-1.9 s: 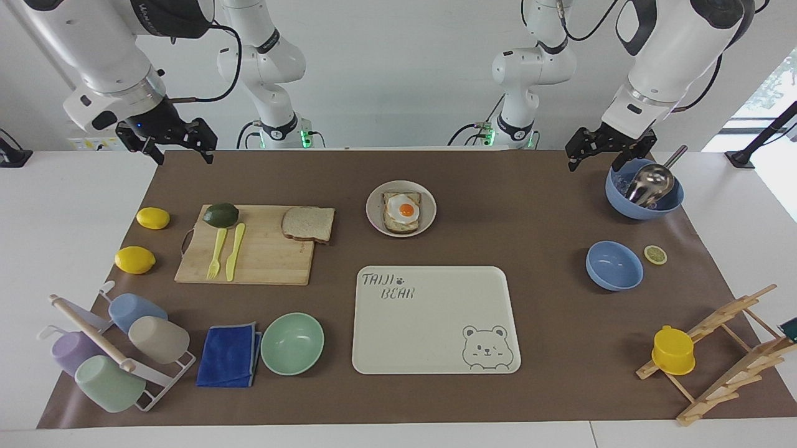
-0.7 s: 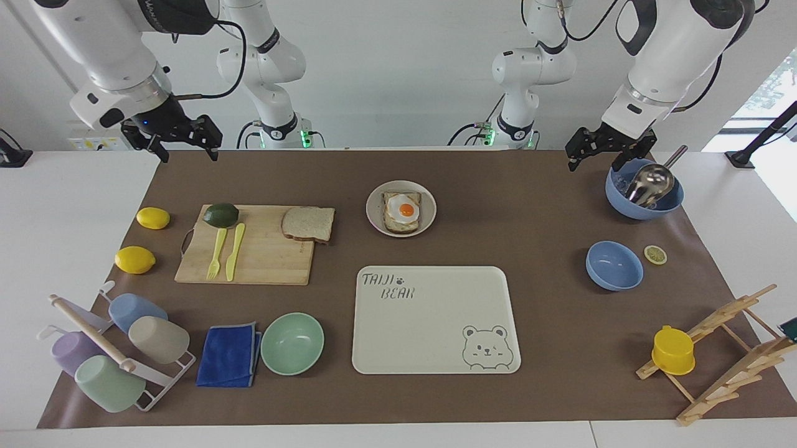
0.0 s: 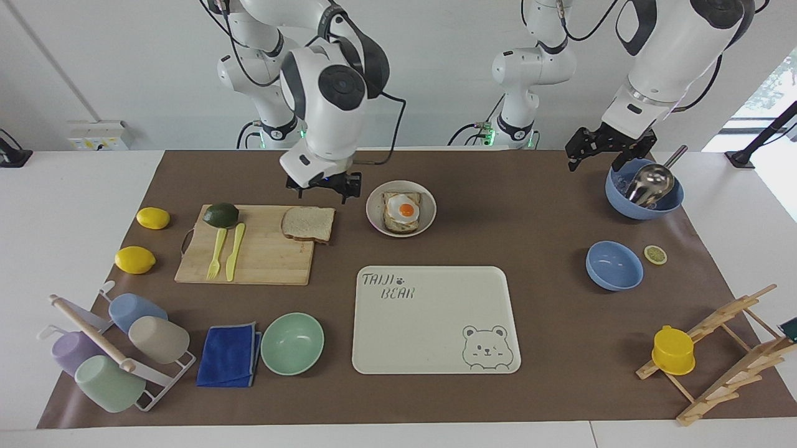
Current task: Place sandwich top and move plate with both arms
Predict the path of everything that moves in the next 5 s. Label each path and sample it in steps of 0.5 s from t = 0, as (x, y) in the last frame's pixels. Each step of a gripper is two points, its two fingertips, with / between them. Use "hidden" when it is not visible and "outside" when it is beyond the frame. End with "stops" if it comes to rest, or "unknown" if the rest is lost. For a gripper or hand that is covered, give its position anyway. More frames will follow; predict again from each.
plain bread slice: (308, 224) (308, 224) (308, 224) (306, 224) (306, 224) (306, 224) (306, 224) (325, 224) (372, 221) (392, 212) (400, 211)
robot's right gripper: (302, 195)/(342, 201) (346, 222)/(378, 231) (325, 220)/(355, 231) (314, 213)/(343, 223) (315, 213)/(338, 220) (314, 212)/(336, 218) (319, 214)/(330, 217) (342, 211)/(346, 212) (385, 202)/(388, 202) (411, 191)/(414, 191) (415, 195)/(420, 196)

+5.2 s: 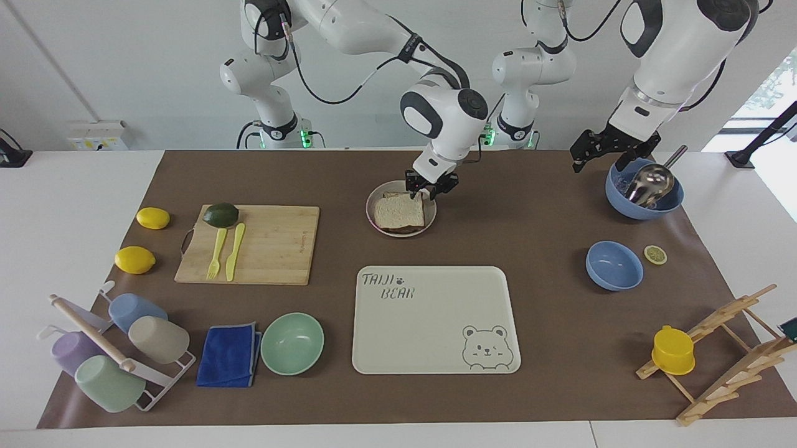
plain bread slice: (400, 212) (400, 212) (400, 212) (400, 212) (400, 212) (400, 212) (400, 212) (400, 212) (403, 216) (407, 221) (431, 233)
round beige plate: (401, 209) (401, 209) (401, 209) (401, 209) (401, 209) (401, 209) (401, 209) (401, 209) (405, 212) (409, 215) (429, 228)
bread slice with fried egg: (402, 212) (402, 212) (402, 212) (402, 212) (402, 212) (402, 212) (402, 212) (402, 212) (405, 215) (409, 220) (429, 232)
robot's left gripper: (579, 169)/(619, 166) (573, 174)/(611, 170) (515, 182)/(550, 180) (453, 197)/(484, 196) (434, 208)/(459, 209) (427, 212)/(449, 213) (427, 210)/(443, 212) (428, 210)/(438, 210) (432, 209)/(433, 209) (440, 209)/(441, 210) (466, 220)/(467, 220)
robot's right gripper: (413, 197)/(429, 198) (351, 200)/(388, 207) (267, 173)/(308, 184) (200, 160)/(243, 169) (169, 162)/(214, 167) (162, 160)/(206, 166) (164, 160)/(208, 165) stops

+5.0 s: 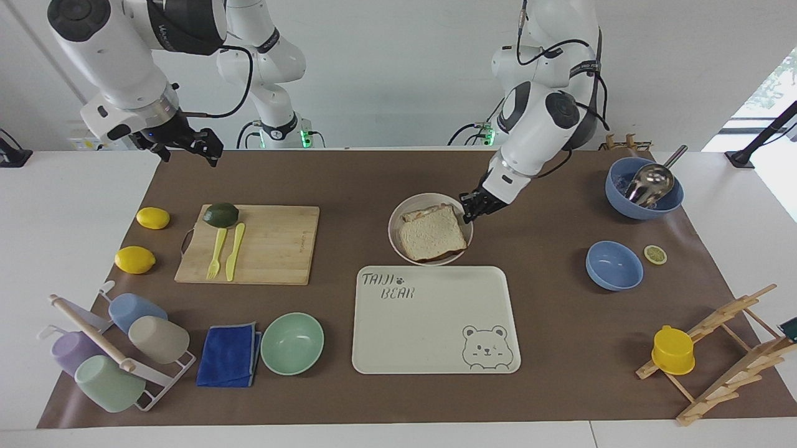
plain bread slice: (432, 234) (448, 294) (446, 322) (439, 326) stops
round beige plate: (430, 229) (444, 286) (441, 315) (434, 317) stops
bread slice with fried egg: (430, 233) (444, 290) (441, 317) (434, 320) stops
robot's left gripper: (467, 221)/(469, 221) (483, 274)/(484, 274) (480, 302)/(481, 302) (473, 305)/(476, 304) (488, 300)/(514, 296) (557, 245)/(594, 239) (589, 166)/(629, 162) (576, 158)/(615, 155) (598, 168)/(637, 164) (594, 165)/(634, 161) (590, 170)/(629, 166)

